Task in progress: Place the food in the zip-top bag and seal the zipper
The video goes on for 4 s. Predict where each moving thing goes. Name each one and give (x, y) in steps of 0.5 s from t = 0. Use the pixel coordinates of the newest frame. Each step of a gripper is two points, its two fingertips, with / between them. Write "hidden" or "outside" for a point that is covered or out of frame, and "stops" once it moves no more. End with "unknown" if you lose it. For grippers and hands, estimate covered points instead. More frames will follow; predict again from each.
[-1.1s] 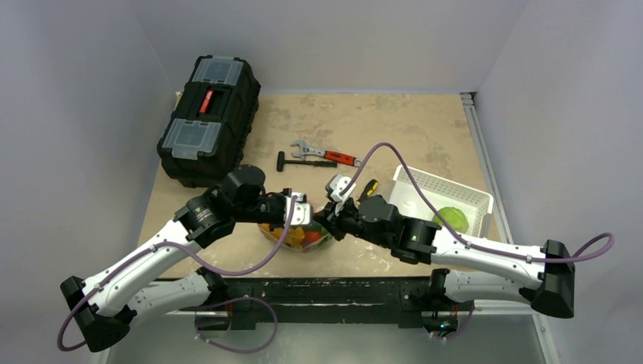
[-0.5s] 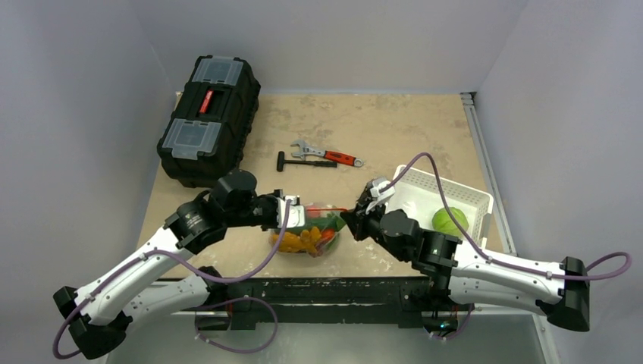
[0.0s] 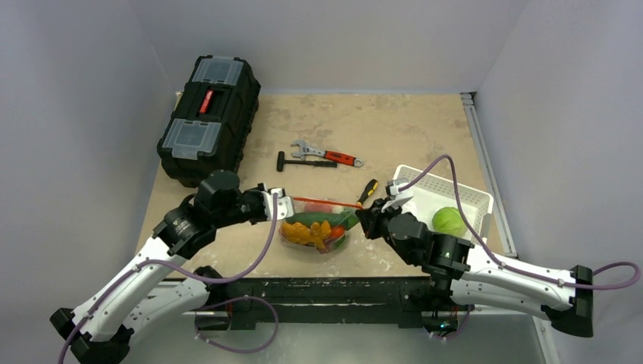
clear zip-top bag of food with red zipper: (318, 224) (314, 222) (309, 222) (274, 233) (277, 227) (294, 212) (303, 205) stops
robot's left gripper: (282, 197)/(282, 197) (274, 191)/(274, 191) (255, 169)/(268, 191) (220, 146)/(243, 160) (213, 144)/(238, 156) (221, 146)/(249, 162) (221, 144)/(253, 163) (215, 143)/(251, 159) (212, 156)/(247, 161)
robot's right gripper: (357, 210)/(357, 210) (357, 211)/(357, 211) (341, 215)/(341, 215) (294, 232)/(294, 232) (291, 210)/(291, 210) (335, 200)/(335, 200) (341, 201)/(348, 200) (349, 183)/(376, 177) (387, 166)/(417, 162)

